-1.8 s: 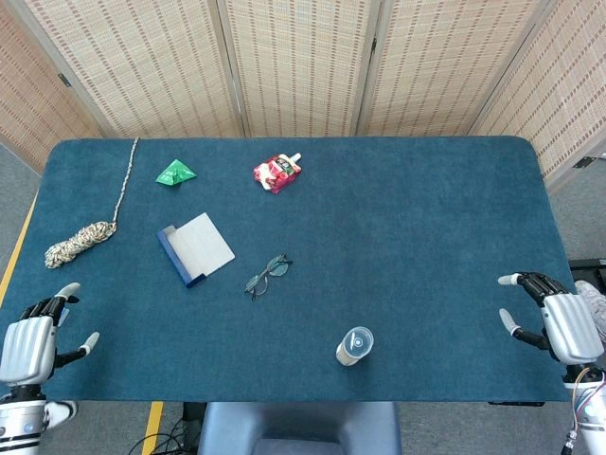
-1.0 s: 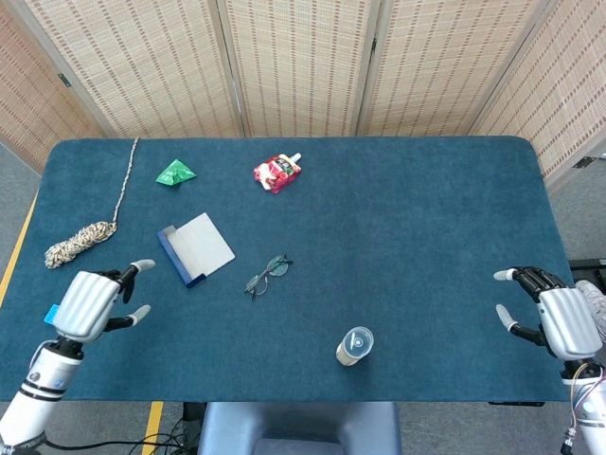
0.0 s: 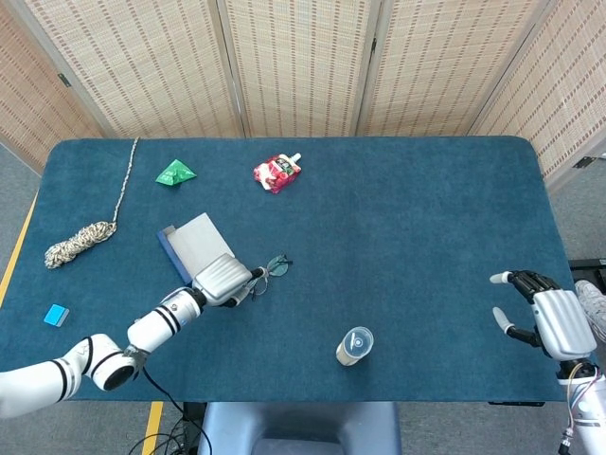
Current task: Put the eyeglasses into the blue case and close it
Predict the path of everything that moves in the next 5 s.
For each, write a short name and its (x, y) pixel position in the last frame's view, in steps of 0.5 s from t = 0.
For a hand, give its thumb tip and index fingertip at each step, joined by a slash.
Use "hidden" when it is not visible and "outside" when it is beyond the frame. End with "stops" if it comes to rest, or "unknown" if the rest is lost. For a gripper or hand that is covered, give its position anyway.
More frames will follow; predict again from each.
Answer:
blue glasses case: (196, 249) (196, 249) (196, 250) (193, 263) (179, 275) (171, 271) (172, 272) (174, 276) (175, 281) (175, 281) (190, 273)
left robot hand: (254, 287)/(267, 272) (225, 285)/(241, 266) (201, 285)/(215, 268) (182, 292)/(187, 282) (155, 289)/(157, 277) (146, 265)/(148, 239) (163, 255)/(164, 230) (171, 269)/(174, 246) (167, 290)/(174, 264) (164, 288)/(168, 267) (183, 279)/(187, 255)
right robot hand: (494, 309)/(491, 279) (495, 310)/(493, 280) (497, 311)/(494, 281) (500, 312)/(496, 282) (503, 312)/(501, 282) (507, 313)/(505, 283) (511, 314)/(508, 284) (509, 314)/(507, 284) (506, 313)/(503, 284) (510, 314)/(508, 284) (514, 315)/(512, 285)

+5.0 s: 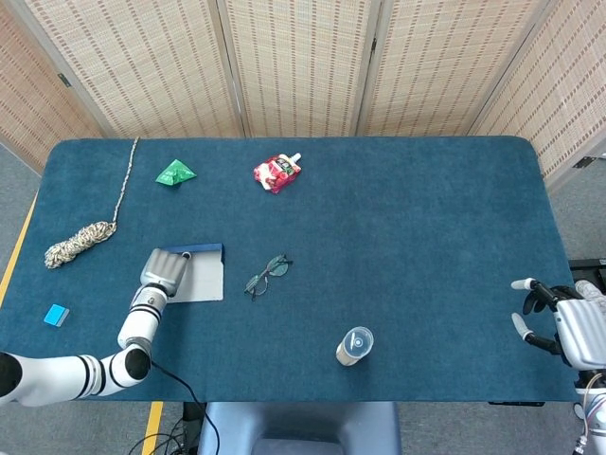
thin-framed eyeglasses: (268, 276) (268, 276) (268, 276) (268, 276) (266, 275) (250, 276) (241, 277) (238, 278) (240, 277) (243, 276) (246, 278)
left robot hand: (183, 279)/(187, 255) (195, 275)/(206, 245) (234, 281)/(248, 255) (258, 282)/(270, 259) (266, 280)/(275, 263) (249, 282)/(255, 266) (242, 286)/(251, 267) (237, 285)/(248, 268) (233, 281)/(240, 267) (236, 280)/(244, 266) (240, 282)/(251, 266)
right robot hand: (514, 315)/(512, 285) (514, 315)/(512, 285) (516, 317)/(514, 287) (517, 318)/(515, 288) (520, 320)/(519, 289) (520, 320)/(519, 290) stops

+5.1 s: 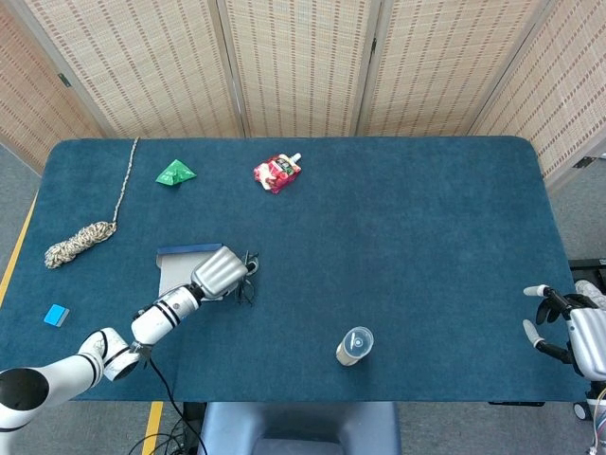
thin-framed eyeglasses: (247, 278) (253, 273) (248, 274) (244, 280) (233, 286) (202, 277) (186, 271) stops
left robot hand: (241, 282)/(253, 265) (248, 282)/(260, 267) (242, 282)/(253, 267) (241, 287)/(252, 272) (237, 292)/(247, 277) (203, 288)/(216, 268) (188, 281)/(202, 250) (181, 279)/(195, 233) (177, 282)/(190, 227) (172, 310)/(187, 256) (170, 324)/(189, 271)

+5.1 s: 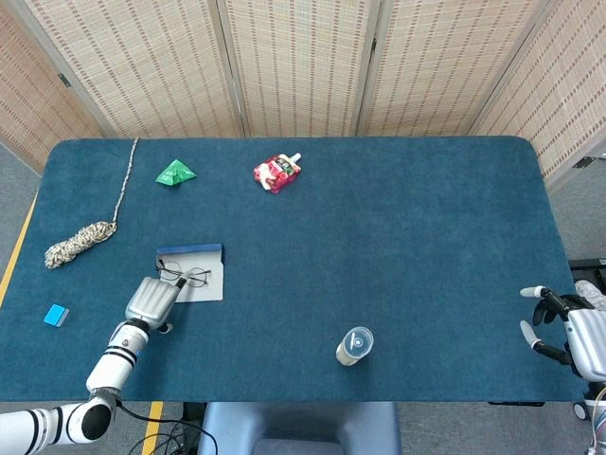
thin-framed eyeglasses: (185, 273) (186, 274) (187, 274) (186, 271) (187, 263) (187, 259) stops
left robot hand: (170, 326)/(189, 273) (171, 323)/(189, 269) (172, 328)/(188, 278) (174, 326)/(189, 276) (172, 315)/(185, 265) (172, 308)/(187, 258) (179, 304)/(190, 262) (172, 305)/(183, 267) stops

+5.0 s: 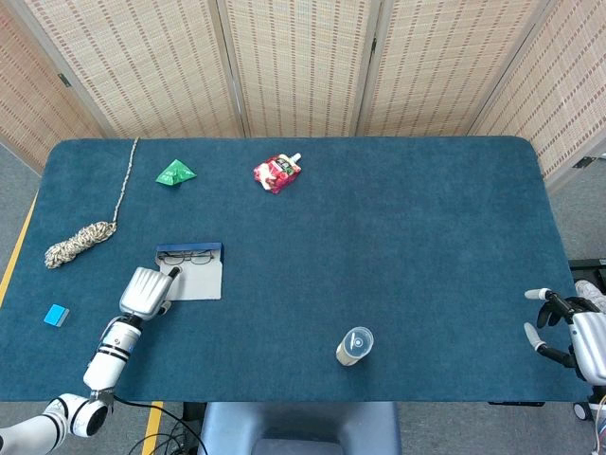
blue glasses case: (189, 272) (191, 270) (194, 262) (200, 249) (201, 247) (201, 246) (198, 248) (192, 258) (171, 278) (174, 265) (175, 264)
thin-framed eyeglasses: (187, 257) (189, 255) (193, 249) (199, 242) (200, 241) (200, 240) (197, 243) (191, 250) (170, 275) (174, 265) hidden
left robot hand: (169, 301)/(179, 267) (171, 300)/(181, 265) (174, 290)/(182, 254) (179, 273)/(183, 237) (187, 270)/(192, 234) (199, 269)/(202, 242) (196, 271)/(198, 250) (183, 282)/(187, 260) (156, 298)/(161, 275) (168, 276)/(176, 255) (167, 267)/(178, 235)

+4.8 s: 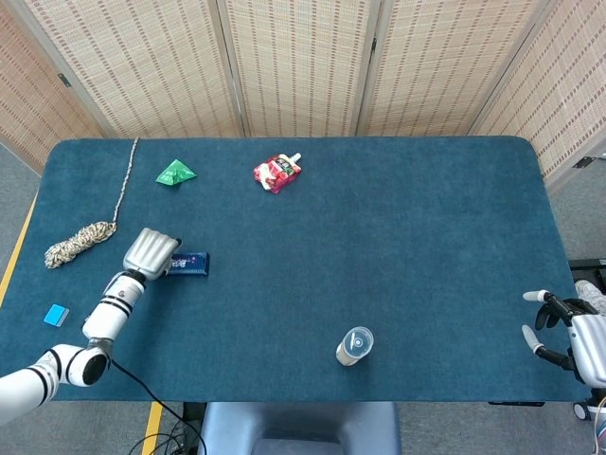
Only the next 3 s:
left robot hand: (169, 268)/(180, 241) (165, 265)/(176, 226) (167, 272)/(182, 235) (171, 279)/(183, 245) (175, 281)/(186, 244) (169, 275)/(172, 228) (124, 292)/(113, 245)

